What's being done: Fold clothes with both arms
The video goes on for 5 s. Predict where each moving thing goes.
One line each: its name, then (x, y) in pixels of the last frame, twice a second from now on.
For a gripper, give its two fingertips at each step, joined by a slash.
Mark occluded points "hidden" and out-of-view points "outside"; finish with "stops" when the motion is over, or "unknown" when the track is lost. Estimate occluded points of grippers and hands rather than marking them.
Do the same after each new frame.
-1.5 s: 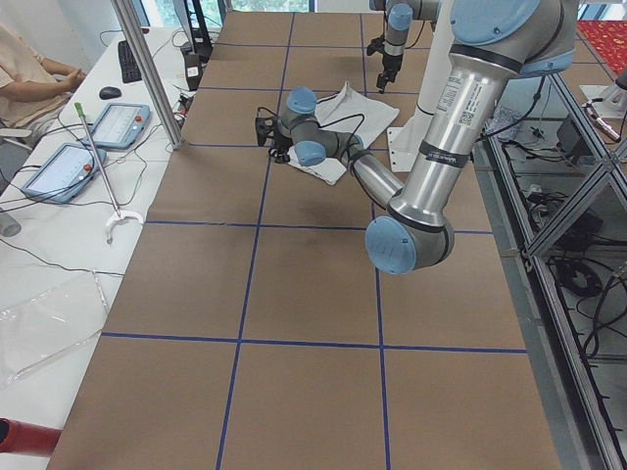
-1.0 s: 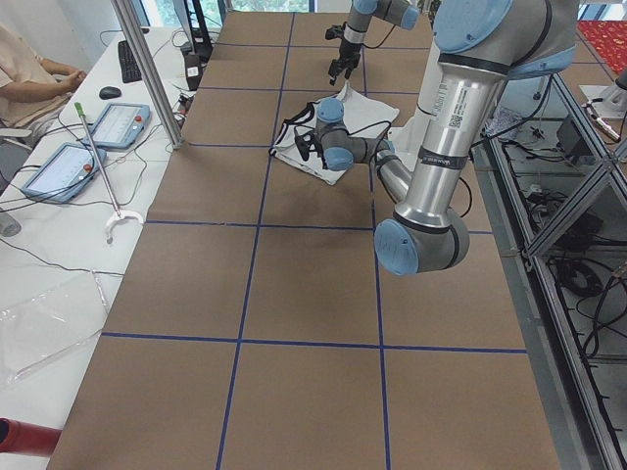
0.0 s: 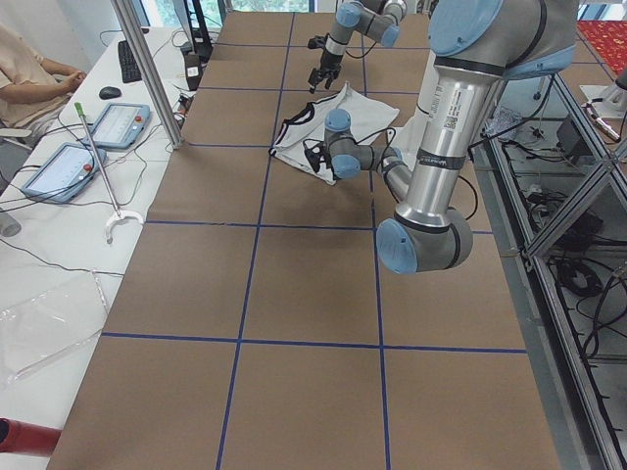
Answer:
white shirt with black trim: (335, 132) (335, 132) (335, 132) (329, 136) (316, 145) (303, 154) (296, 158) (291, 159) stops
robot's left gripper: (335, 179)/(329, 169) (339, 184)/(332, 174) (337, 183)/(335, 180) (330, 185)/(329, 184) (291, 183)/(291, 183) (240, 181)/(240, 181) (222, 172)/(221, 171) (229, 171)/(227, 159) (236, 177)/(234, 164) (242, 177)/(240, 164) (245, 177)/(243, 164)
robot's right gripper: (312, 94)/(326, 90) (310, 96)/(324, 91) (309, 96)/(323, 92) (308, 95)/(322, 91) (308, 96)/(322, 91) (307, 97)/(321, 92) (305, 103)/(318, 99) (306, 108)/(316, 102) (322, 119)/(323, 107) (331, 123)/(328, 109) (340, 124)/(332, 109)

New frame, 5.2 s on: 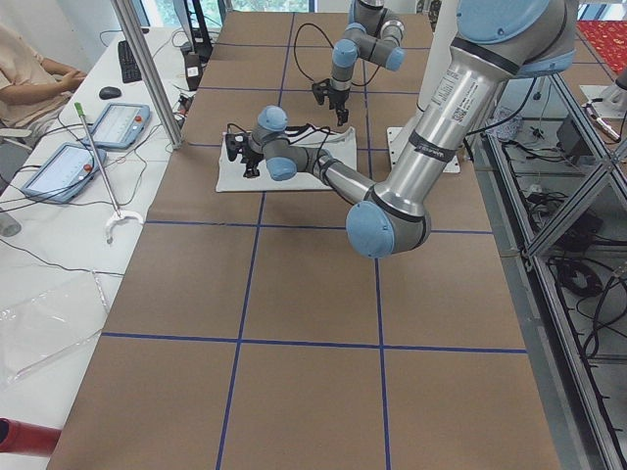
robot's right gripper: (340, 127)/(332, 111) (340, 133)/(331, 117) (340, 136)/(331, 120) (341, 138)/(333, 122) (342, 139)/(334, 123) (343, 139)/(335, 122) (342, 127)/(334, 111) (343, 113)/(334, 98) (335, 124)/(327, 109) (332, 136)/(325, 119) (336, 139)/(328, 122)

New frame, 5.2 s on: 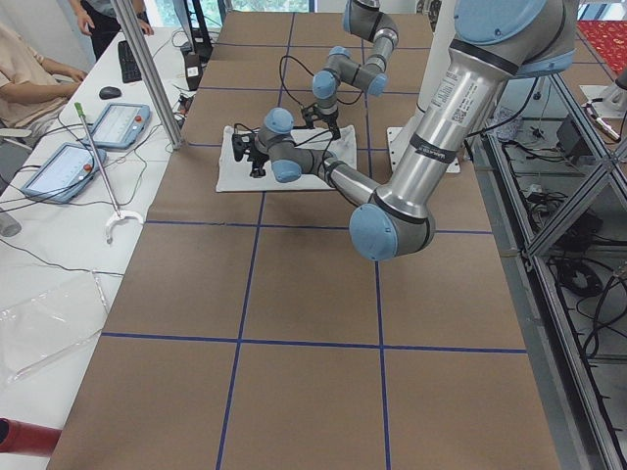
robot's right gripper: (337, 139)/(329, 122) (336, 137)/(329, 121) (333, 122)/(326, 106) (321, 122)/(313, 106) (293, 134)/(288, 118) (276, 136)/(272, 120) (265, 125)/(263, 109) (284, 124)/(289, 111) (305, 131)/(315, 122) (326, 132)/(338, 125) (336, 134)/(348, 128)

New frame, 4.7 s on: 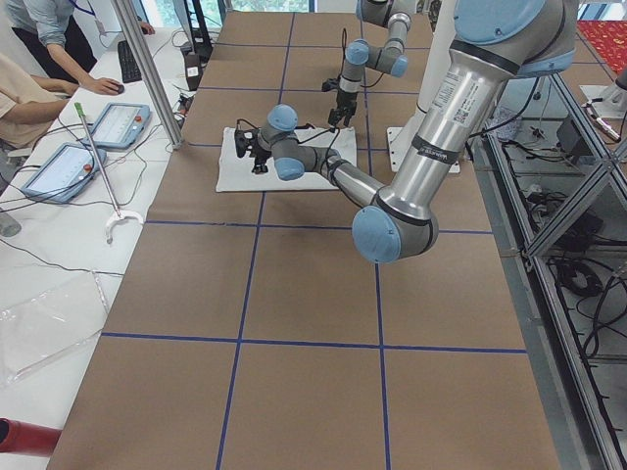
robot's left gripper: (254, 172)/(252, 158) (254, 171)/(252, 157) (255, 172)/(253, 158) (255, 172)/(253, 158) (255, 171)/(253, 157) (255, 171)/(253, 157) (256, 171)/(253, 157) (257, 172)/(255, 157) (289, 170)/(283, 153) (333, 171)/(324, 156) (355, 179)/(341, 162)
robot's right gripper: (333, 133)/(345, 127) (337, 135)/(350, 128) (338, 138)/(351, 130) (339, 139)/(351, 132) (341, 140)/(349, 135) (344, 139)/(345, 139) (342, 138)/(342, 138) (339, 132)/(340, 131) (343, 128)/(344, 127) stops

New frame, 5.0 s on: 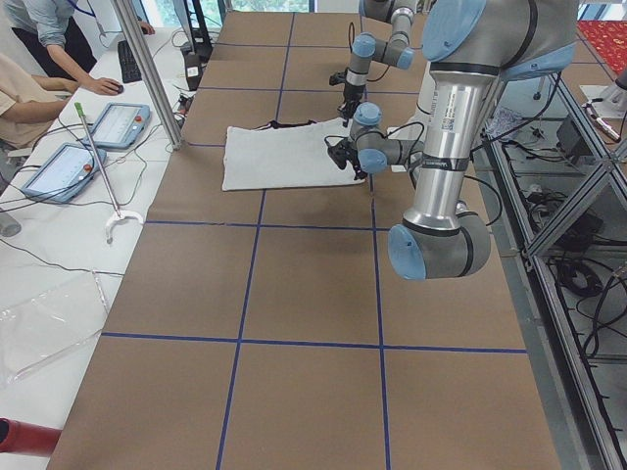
white shirt with black trim: (292, 156) (292, 156) (292, 156) (293, 155) (295, 152) (297, 150) (288, 150) (279, 150) (276, 151) stops
robot's left gripper: (355, 179)/(342, 162) (364, 183)/(350, 168) (366, 183)/(356, 173) (361, 179)/(361, 178) (366, 160)/(366, 159) (342, 139)/(342, 139) (308, 135)/(308, 134) (291, 141)/(290, 140) (271, 152)/(271, 151) (263, 155)/(262, 155) (247, 167)/(245, 162)
robot's right gripper: (346, 127)/(346, 127) (346, 127)/(346, 127) (346, 127)/(347, 127) (346, 127)/(346, 127) (353, 121)/(354, 121) (345, 108)/(346, 108) (305, 102)/(305, 102) (275, 111)/(276, 111) (263, 117)/(265, 117) (257, 124)/(258, 123) (248, 120)/(257, 119)

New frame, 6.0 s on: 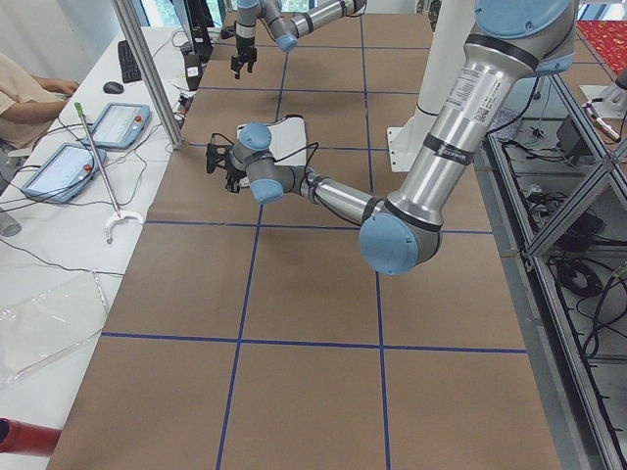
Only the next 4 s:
robot's left gripper: (228, 189)/(228, 181) (215, 241)/(221, 232) (222, 286)/(230, 274) (223, 308)/(235, 294) (237, 298)/(248, 280) (245, 309)/(261, 278) (245, 307)/(261, 276) (248, 304)/(264, 273) (251, 314)/(266, 282)
robot's right gripper: (239, 79)/(251, 73) (261, 43)/(265, 35) (293, 26)/(294, 18) (302, 20)/(302, 11) (310, 19)/(310, 11) stops

